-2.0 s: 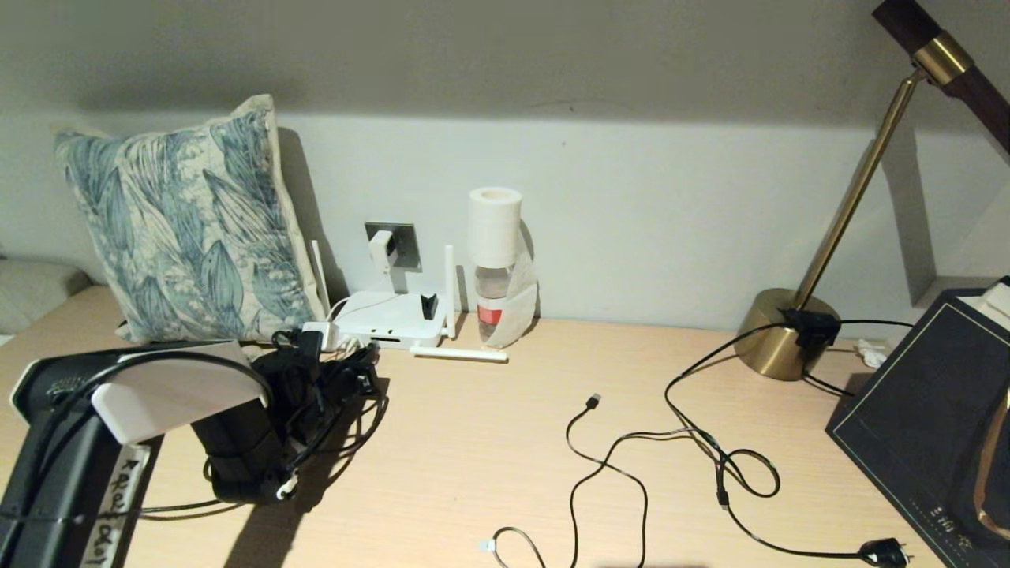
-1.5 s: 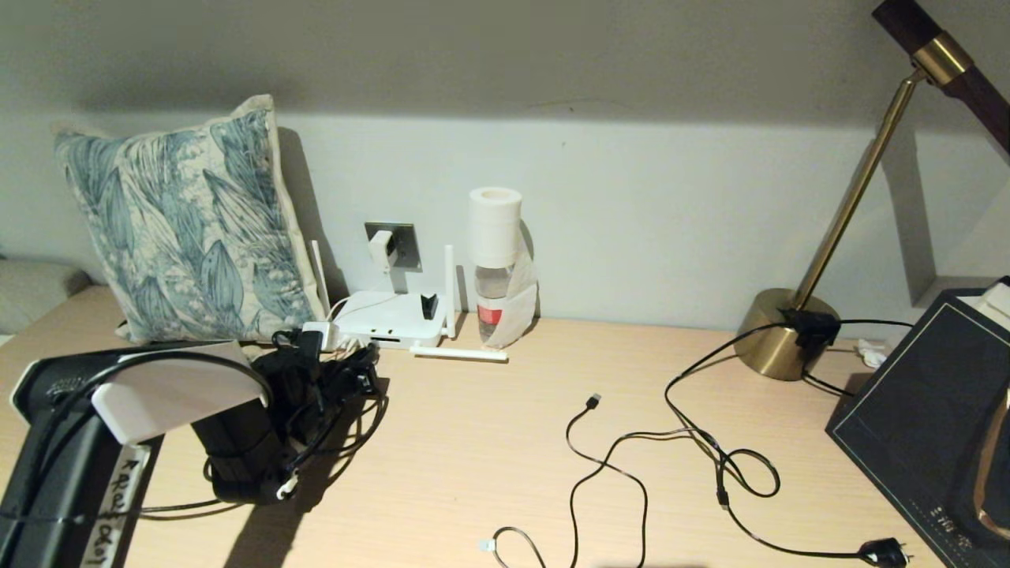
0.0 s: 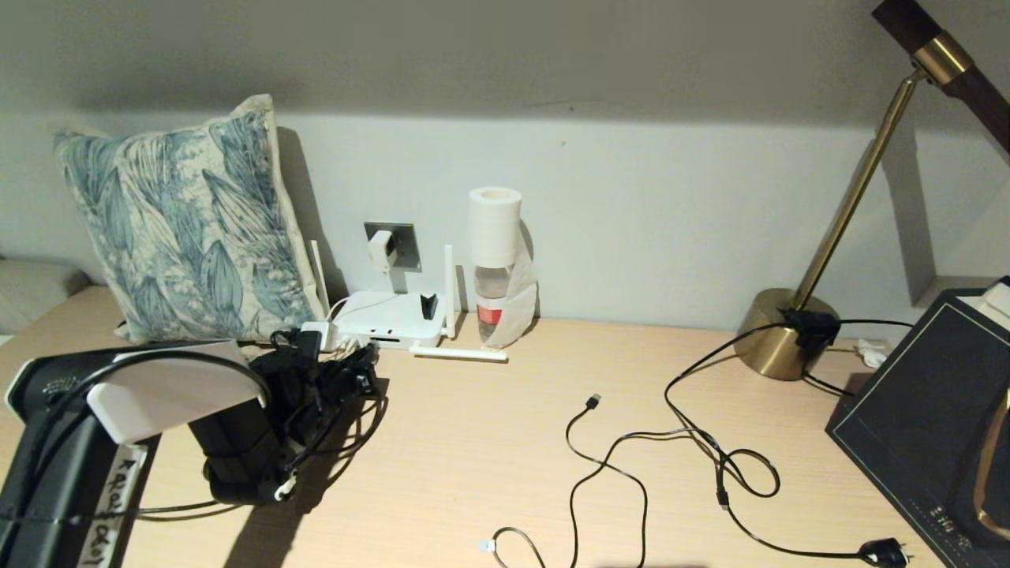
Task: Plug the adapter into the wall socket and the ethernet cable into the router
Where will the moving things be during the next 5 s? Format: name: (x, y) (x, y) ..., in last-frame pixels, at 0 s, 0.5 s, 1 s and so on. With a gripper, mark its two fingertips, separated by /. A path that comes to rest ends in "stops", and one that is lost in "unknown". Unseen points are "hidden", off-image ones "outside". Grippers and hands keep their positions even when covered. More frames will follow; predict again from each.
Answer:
black robot gripper: (366, 346)/(376, 347) (365, 344)/(374, 346) (365, 343)/(375, 345) (366, 342)/(376, 344) (367, 341)/(376, 343) (368, 340)/(377, 341) (369, 338)/(378, 341) (368, 338)/(379, 341) (364, 339)/(384, 343) (347, 303)/(377, 306) (328, 260)/(368, 262)

